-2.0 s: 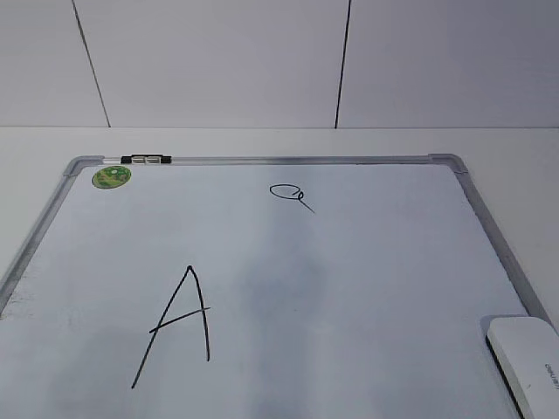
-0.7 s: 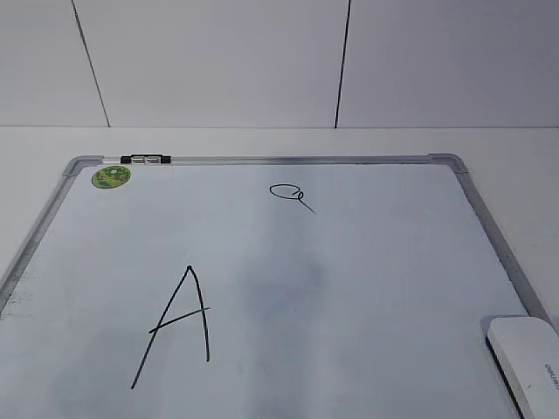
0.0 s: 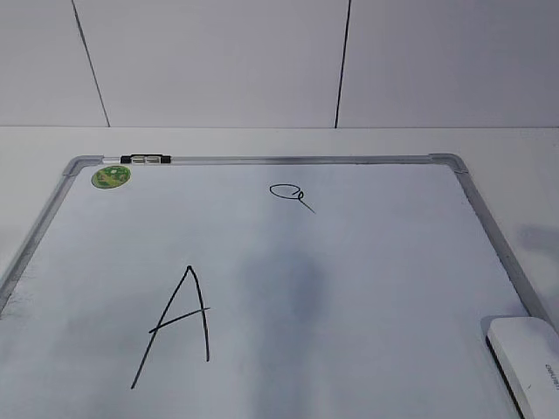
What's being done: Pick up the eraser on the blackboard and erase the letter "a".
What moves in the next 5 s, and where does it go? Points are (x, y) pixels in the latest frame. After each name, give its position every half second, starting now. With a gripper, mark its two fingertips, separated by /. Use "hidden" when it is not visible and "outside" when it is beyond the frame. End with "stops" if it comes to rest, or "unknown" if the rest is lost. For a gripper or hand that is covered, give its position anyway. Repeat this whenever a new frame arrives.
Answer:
robot's left gripper: outside outside outside/(5, 219) outside/(26, 239) (7, 254)/(34, 258) (16, 262)/(41, 265) (31, 264)/(33, 264) stops
robot's right gripper: outside outside outside outside outside outside outside outside (555, 363)/outside (523, 368)/outside (513, 390)/outside

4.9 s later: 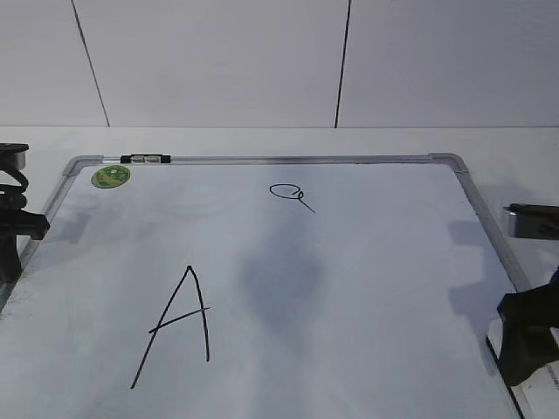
white whiteboard eraser: (531, 372) (531, 372) (531, 372) (522, 350) (479, 238) (372, 196) (336, 196) (321, 201) (288, 215) (322, 200) (312, 194)
robot's right gripper: (513, 385)/outside (514, 393)/outside (517, 398)/outside (518, 391)/outside (464, 238)/(515, 241) (344, 182)/(382, 180) (310, 194)/(344, 190) (299, 202)/(333, 194) (253, 219)/(287, 206) (298, 198)/(333, 191) (313, 193)/(347, 187)

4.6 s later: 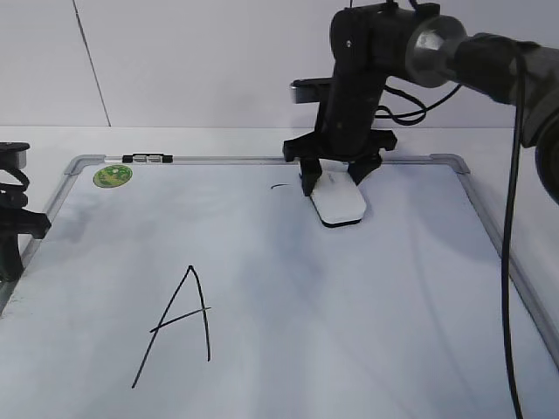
white whiteboard eraser: (334, 195) (307, 194) (280, 194) (256, 195) (246, 201) (228, 211) (270, 188) (285, 186) (349, 180) (468, 200) (488, 209)
robot's right gripper: (314, 192)/(349, 186) (304, 195)/(338, 187) (222, 202)/(256, 191) (265, 182)/(298, 176) (275, 182)/(307, 177) (202, 210)/(237, 197) (256, 185)/(288, 179) (259, 183)/(292, 178) (316, 174)/(354, 168) (431, 189)/(476, 189) (459, 204)/(503, 203)

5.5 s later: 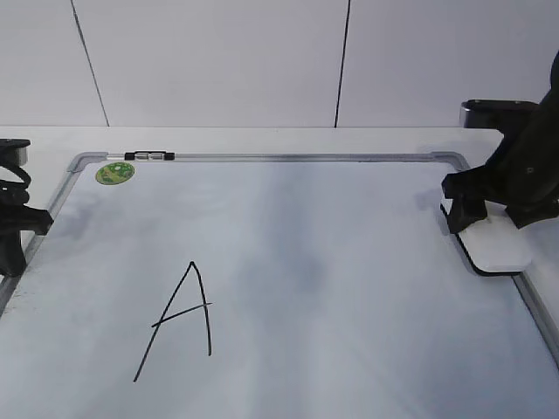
robot's left gripper: (36, 259)/(38, 259) (37, 259)/(39, 259) (38, 259)/(39, 259) (38, 259)/(39, 259) (38, 259)/(39, 259) (32, 256)/(48, 256) (17, 248)/(47, 250) outside outside outside outside
robot's right gripper: (456, 226)/(499, 224) (452, 239)/(494, 237) (454, 238)/(496, 236) (454, 238)/(501, 235) (462, 197)/(512, 195) (452, 148)/(502, 151) (470, 106)/(524, 109) (531, 7)/outside outside outside outside

